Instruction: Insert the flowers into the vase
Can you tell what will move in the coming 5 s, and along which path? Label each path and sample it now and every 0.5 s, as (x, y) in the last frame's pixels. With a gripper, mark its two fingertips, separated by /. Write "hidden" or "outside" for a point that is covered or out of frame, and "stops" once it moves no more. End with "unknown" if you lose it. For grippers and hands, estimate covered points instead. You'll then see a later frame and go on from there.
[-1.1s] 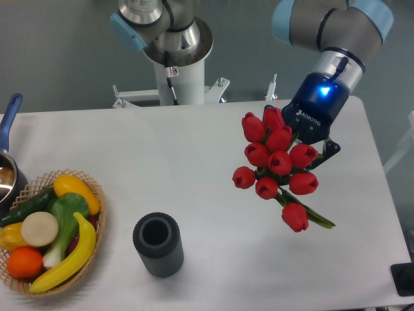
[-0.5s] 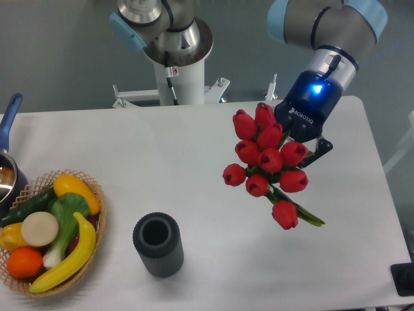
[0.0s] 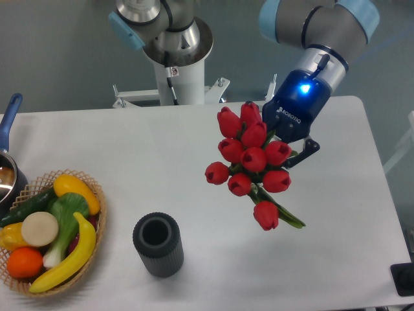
red tulip bouquet: (254, 164) (224, 165) (188, 161) (148, 168) (120, 180) (103, 192) (109, 198) (116, 208) (134, 220) (144, 230) (146, 236)
gripper: (260, 182)/(239, 168) (236, 183)/(215, 167) (203, 180)/(184, 162) (165, 192)/(150, 174) (135, 206)/(122, 187) (121, 214)/(110, 194) (127, 218)/(115, 198) (131, 224)/(119, 204) (147, 232)/(135, 212) (155, 240)/(143, 221) (155, 243)/(143, 225)

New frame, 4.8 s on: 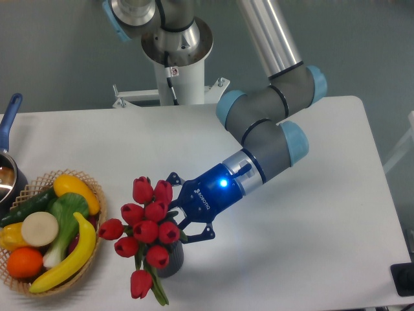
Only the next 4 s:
gripper: (156, 244)/(144, 225) (155, 245)/(144, 227) (155, 245)/(144, 226) (155, 244)/(144, 225) (157, 244)/(144, 222) (163, 247)/(144, 216) (174, 247)/(150, 210) (194, 230)/(169, 199) (232, 204)/(201, 178)

